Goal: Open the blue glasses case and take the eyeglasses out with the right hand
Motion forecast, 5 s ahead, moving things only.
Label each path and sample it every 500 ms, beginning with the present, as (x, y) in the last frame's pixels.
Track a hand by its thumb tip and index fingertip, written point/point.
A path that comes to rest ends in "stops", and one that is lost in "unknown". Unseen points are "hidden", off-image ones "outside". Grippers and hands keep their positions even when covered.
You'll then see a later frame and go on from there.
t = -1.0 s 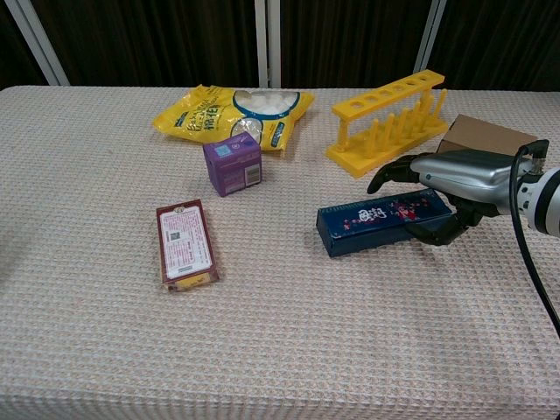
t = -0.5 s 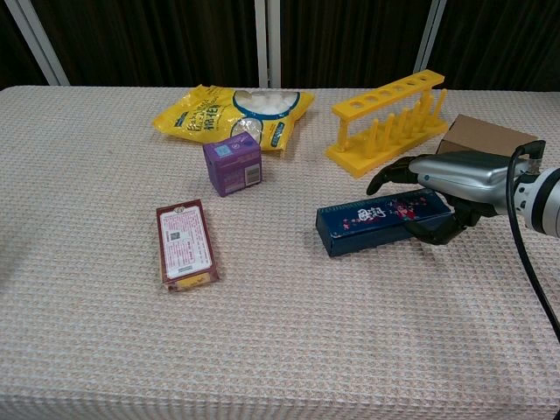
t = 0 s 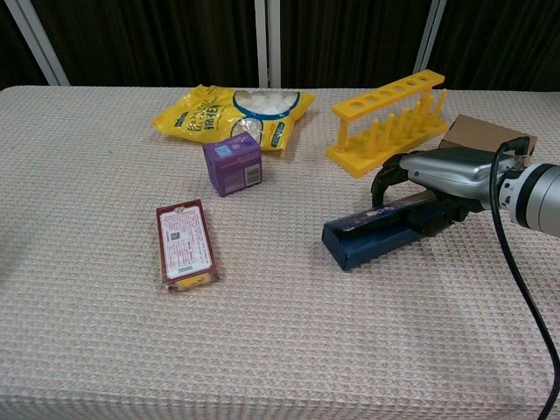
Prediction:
blue glasses case: (387, 228) (382, 228) (372, 228) (380, 233) (411, 254) (410, 259) (398, 283) (392, 300) (393, 299) (396, 296) (393, 263)
thin metal-framed eyeglasses: hidden hidden hidden hidden (441, 249) (433, 251) (391, 259) (372, 264) (373, 263) (375, 260) (372, 230)
right robot hand: (404, 217)/(377, 207) (372, 192)/(356, 192) (347, 210)/(313, 203) (414, 237)/(381, 249) (505, 229)/(471, 244) (511, 195)/(467, 199) (408, 221)/(369, 225) (367, 251)/(333, 240) (378, 254)/(354, 232) (382, 243)/(365, 233) (378, 210)/(363, 203)

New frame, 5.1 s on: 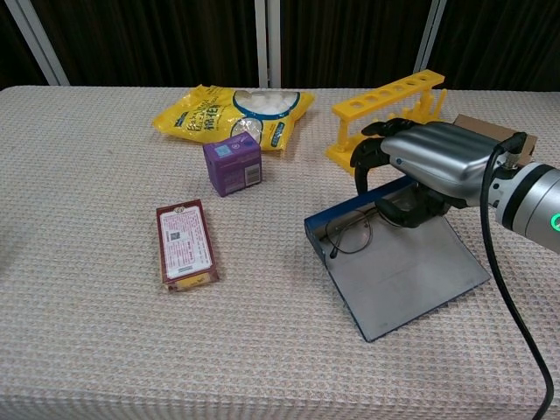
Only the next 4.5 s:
blue glasses case: (392, 255) (368, 221) (351, 210) (347, 215) stops
thin metal-framed eyeglasses: (371, 222) (354, 202) (349, 223) (354, 257) (354, 257) (354, 257) (351, 256) (334, 259) (288, 293) (268, 315)
right robot hand: (377, 202)/(362, 195) (363, 174)/(349, 164) (351, 166)/(335, 145) (354, 189)/(326, 133) (361, 239)/(344, 212) (356, 251)/(348, 239) (349, 250)/(348, 244) (331, 256)/(332, 250) (287, 290)/(287, 284) (328, 251)/(298, 194)

